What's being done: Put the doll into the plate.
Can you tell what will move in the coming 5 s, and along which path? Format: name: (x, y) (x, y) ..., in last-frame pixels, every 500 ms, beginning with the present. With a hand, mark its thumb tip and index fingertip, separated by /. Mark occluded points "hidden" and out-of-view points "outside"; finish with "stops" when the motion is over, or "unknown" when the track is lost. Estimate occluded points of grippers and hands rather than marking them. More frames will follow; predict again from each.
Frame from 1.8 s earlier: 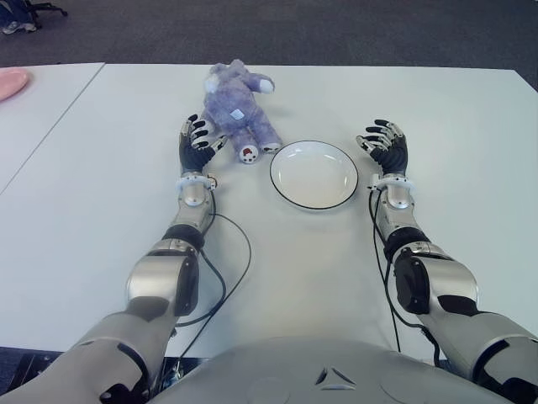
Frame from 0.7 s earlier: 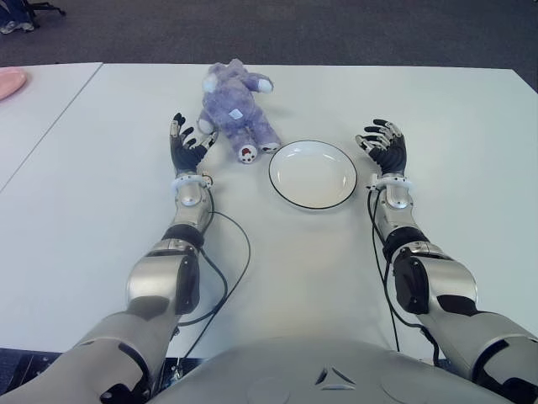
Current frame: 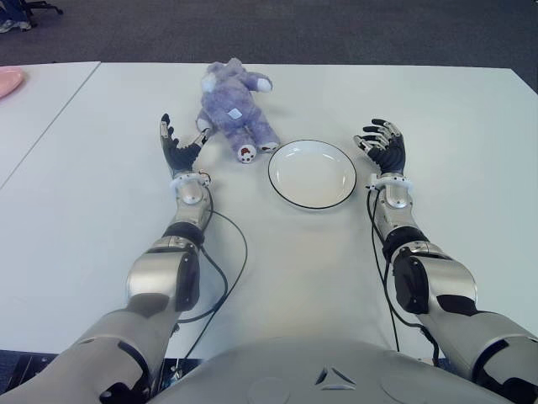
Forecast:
purple plush doll: (237, 109) (237, 109) (237, 109) (240, 109) (243, 108) (246, 108) (248, 108) (251, 110) (248, 119) (243, 120) (243, 121)
white plate with dark rim: (313, 174) (313, 174) (313, 174) (313, 174) (313, 174) (313, 174) (313, 174) (315, 176) (321, 183) stops
left robot hand: (208, 130)/(167, 117) (213, 126)/(169, 110) (224, 98)/(185, 68) (233, 100)/(202, 69) (243, 103)/(219, 70) (253, 105)/(236, 72) (249, 129)/(239, 91) (249, 144)/(246, 104) (228, 162)/(236, 118) (215, 183)/(229, 135) (213, 169)/(228, 123)

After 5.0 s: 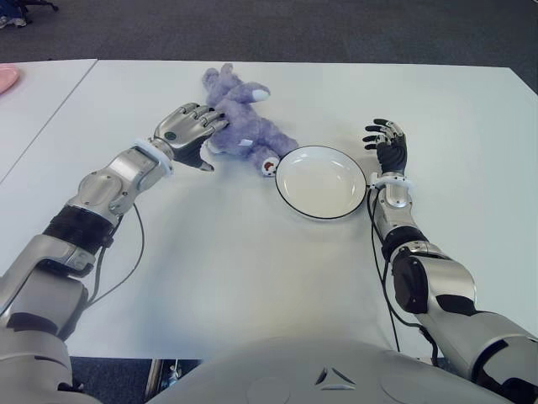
left robot hand: (213, 169)/(228, 123) (213, 170)/(229, 124) (197, 188)/(215, 138) (179, 208)/(198, 152) (161, 223)/(186, 160) (160, 188)/(176, 125) (189, 123)/(186, 59) (224, 99)/(223, 40) (240, 113)/(245, 62) (248, 133)/(254, 89) (255, 152)/(262, 116)

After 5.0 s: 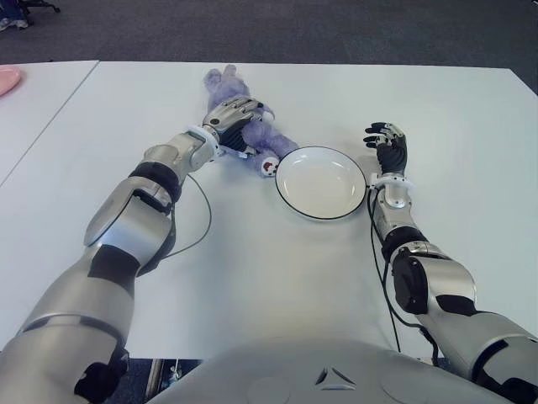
purple plush doll: (243, 122) (239, 121) (230, 120) (208, 120) (198, 120) (196, 120) (199, 117) (227, 104) (260, 106) (287, 117) (313, 132)
left robot hand: (255, 152)/(262, 116) (255, 152)/(261, 119) (253, 151)/(258, 122) (241, 149)/(249, 125) (236, 149)/(245, 125) (233, 147)/(242, 123) (231, 139)/(238, 115) (245, 125)/(256, 98) (272, 129)/(285, 97) (292, 141)/(308, 109) (312, 154)/(331, 123)
right robot hand: (363, 140)/(372, 125) (363, 140)/(368, 126) (362, 140)/(365, 128) stops

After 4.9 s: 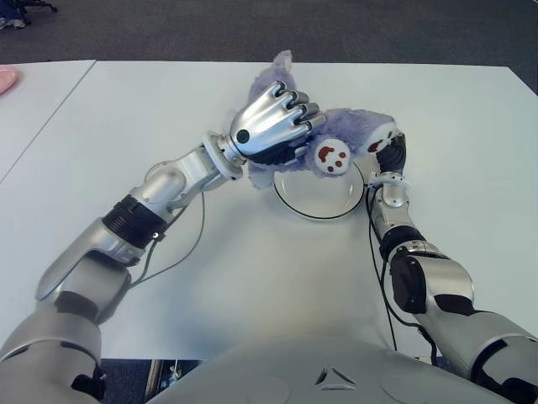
purple plush doll: (306, 129) (341, 147) (370, 164) (377, 175) (362, 168) (354, 164) (348, 162) (342, 162) (348, 163) (353, 156) (336, 141)
white plate with dark rim: (319, 183) (319, 183) (317, 182) (311, 180) (308, 175) (307, 174) (306, 174) (303, 174) stops
left robot hand: (306, 151)/(324, 120) (338, 167)/(359, 138) (365, 184)/(387, 156) (376, 201)/(398, 176) (365, 201)/(384, 179) (359, 199)/(377, 178) (355, 197)/(372, 177) (347, 196)/(365, 177) (346, 195)/(368, 174) (349, 185)/(371, 161) (338, 165)/(356, 141)

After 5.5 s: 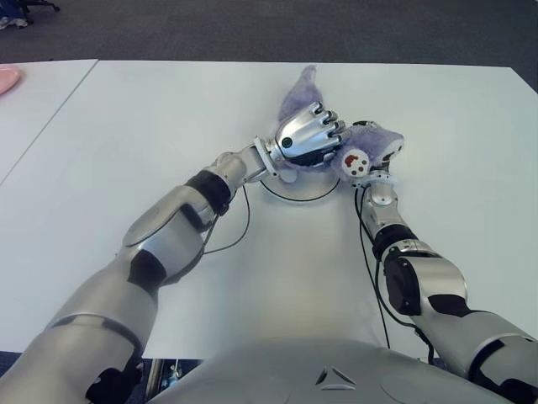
purple plush doll: (329, 133) (316, 125) (318, 126) (322, 131) (324, 136) stops
left robot hand: (334, 156)/(350, 135) (324, 148)/(333, 132) (327, 150)/(336, 134) (332, 164)/(358, 133) (338, 179)/(380, 130) (341, 181)/(383, 125) (330, 161)/(359, 105) (277, 109)/(270, 46) (236, 72)/(199, 7) (244, 97)/(209, 43) (252, 121)/(218, 79)

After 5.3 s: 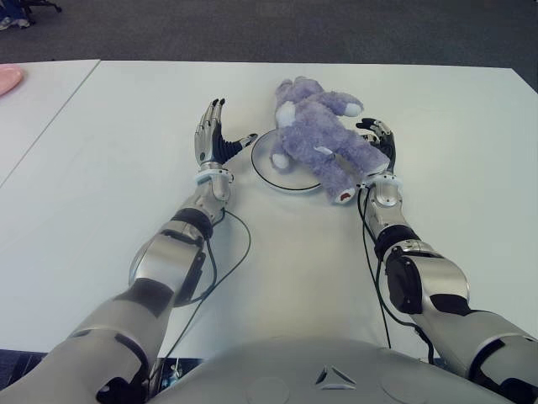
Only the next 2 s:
left robot hand: (256, 136)/(224, 100) (254, 136)/(219, 103) (250, 132)/(214, 100) (237, 125)/(208, 111) (212, 117)/(205, 112)

